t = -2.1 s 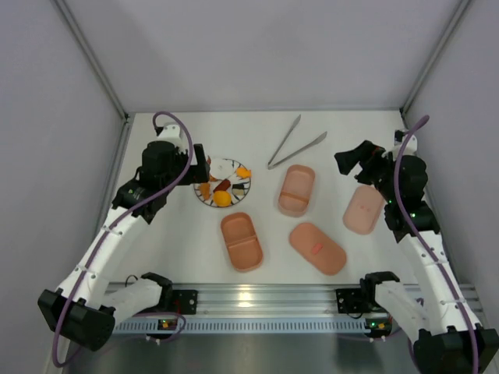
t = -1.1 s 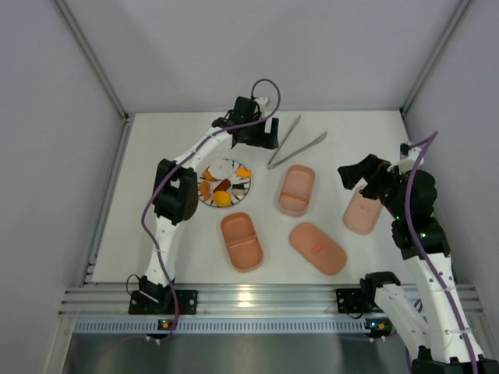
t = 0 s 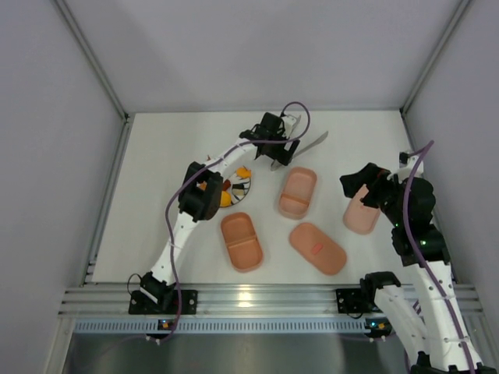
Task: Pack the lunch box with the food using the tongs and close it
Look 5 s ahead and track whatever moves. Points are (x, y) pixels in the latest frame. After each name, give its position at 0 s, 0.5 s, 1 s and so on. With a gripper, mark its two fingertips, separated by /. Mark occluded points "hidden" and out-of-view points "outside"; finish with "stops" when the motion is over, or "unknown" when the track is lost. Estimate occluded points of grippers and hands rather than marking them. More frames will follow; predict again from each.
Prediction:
metal tongs: (295, 144) (295, 144) (296, 146) (288, 149) (281, 152) (275, 145) (262, 140) (238, 156) (226, 178) (218, 195) (221, 202)
robot's left gripper: (271, 151)/(290, 162) (276, 150)/(294, 161) (281, 149)/(299, 160) (283, 151)/(294, 158) (268, 158)/(279, 164) (264, 145)/(277, 151) (254, 137)/(269, 141) (225, 160)/(243, 163) (205, 185)/(222, 189) (204, 197)/(222, 200) (207, 203)/(224, 207)
robot's right gripper: (343, 176)/(367, 183) (343, 177)/(368, 184) (345, 178)/(370, 185) (344, 178)/(370, 185) (342, 180)/(367, 187) (341, 181)/(365, 187) (338, 183)/(361, 190) (334, 186)/(357, 193) stops

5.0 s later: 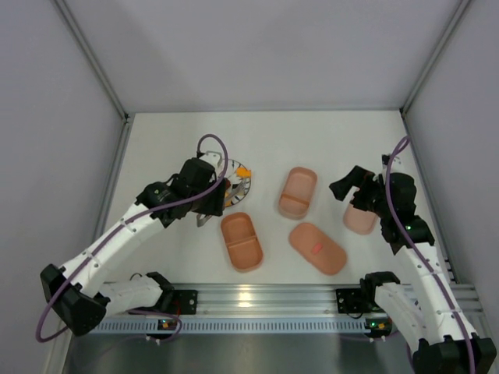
robot's left gripper: (207, 203)/(224, 207) (212, 204)/(228, 207) (214, 205)/(230, 208) (216, 205)/(231, 208) (217, 206)/(231, 208) (218, 206)/(229, 208) (218, 206)/(227, 207) (217, 200)/(227, 202) (216, 199)/(226, 200) (215, 199)/(225, 201) (212, 202)/(222, 205)

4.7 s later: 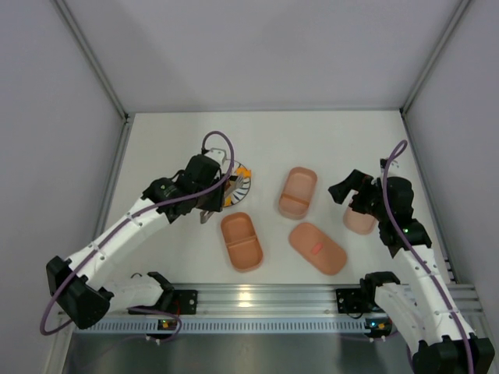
metal tongs: (222, 199) (221, 206) (221, 216) (217, 225) (215, 229) (217, 229) (216, 220) (212, 206) (210, 206) (209, 210) (209, 212)
sushi roll piece: (233, 184) (237, 191) (239, 201) (237, 212) (237, 220) (239, 230) stops
robot's left gripper: (213, 201)/(223, 203) (212, 208)/(222, 210) (211, 217)/(220, 220) (207, 227)/(216, 230) (205, 232)/(214, 235) (203, 231)/(216, 236) (202, 226)/(216, 230) (198, 207)/(213, 210) (195, 214)/(209, 216) (201, 215)/(212, 217) (204, 217)/(210, 218)

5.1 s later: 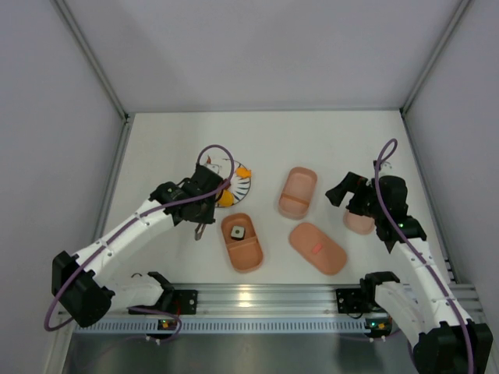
metal tongs: (209, 213) (210, 206) (214, 207) (214, 229) (211, 247) (209, 256) (211, 259) (211, 243) (210, 218) (215, 193) (228, 187)
round orange food piece: (225, 198) (231, 190) (242, 191) (249, 220) (250, 240) (249, 251) (248, 258) stops
robot's left gripper: (204, 217)/(210, 218) (205, 209)/(211, 210) (210, 212)/(215, 213) (208, 242)/(213, 244) (206, 254)/(210, 256) (204, 263)/(209, 265) (203, 262)/(211, 266) (203, 254)/(212, 258) (200, 220)/(212, 222) (205, 197)/(218, 198) (218, 192)/(231, 192)

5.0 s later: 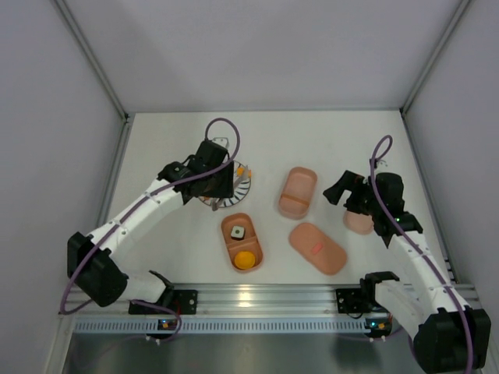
metal tongs: (229, 187) (235, 186) (237, 184) (237, 182) (236, 181) (231, 185) (224, 198) (220, 216) (219, 224) (220, 223) (218, 212)
small orange fish-shaped food piece: (243, 172) (243, 172) (243, 172) (243, 172) (241, 170) (238, 171) (236, 184) (234, 204) (236, 215) (242, 220) (246, 223)
robot's left gripper: (219, 192)/(232, 192) (225, 192)/(239, 192) (226, 190)/(241, 191) (229, 188)/(241, 188) (228, 187)/(239, 187) (222, 186)/(233, 187) (211, 210)/(222, 212) (207, 224)/(217, 227) (207, 227)/(218, 230) (207, 227)/(220, 230) (203, 218)/(217, 222)

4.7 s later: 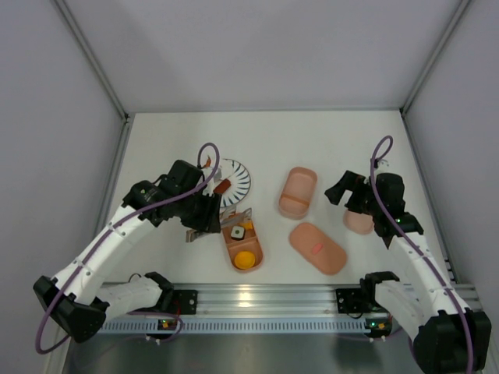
metal tongs: (220, 223) (216, 201) (215, 192) (217, 190) (218, 194) (218, 196) (218, 197) (218, 198) (218, 197) (219, 193) (231, 191)
reddish-brown meat piece: (222, 188) (222, 188) (222, 188) (222, 188) (222, 188) (223, 188) (224, 189) (226, 189) (227, 188) (229, 185) (247, 183)
robot's left gripper: (207, 227)/(220, 230) (200, 206)/(215, 209) (201, 194)/(216, 195) (207, 195)/(221, 196) (206, 202)/(221, 203) (207, 204)/(219, 204) (212, 205)/(222, 206) (210, 204)/(221, 205) (211, 204)/(220, 205) (211, 197)/(220, 197) (221, 192)/(229, 194)

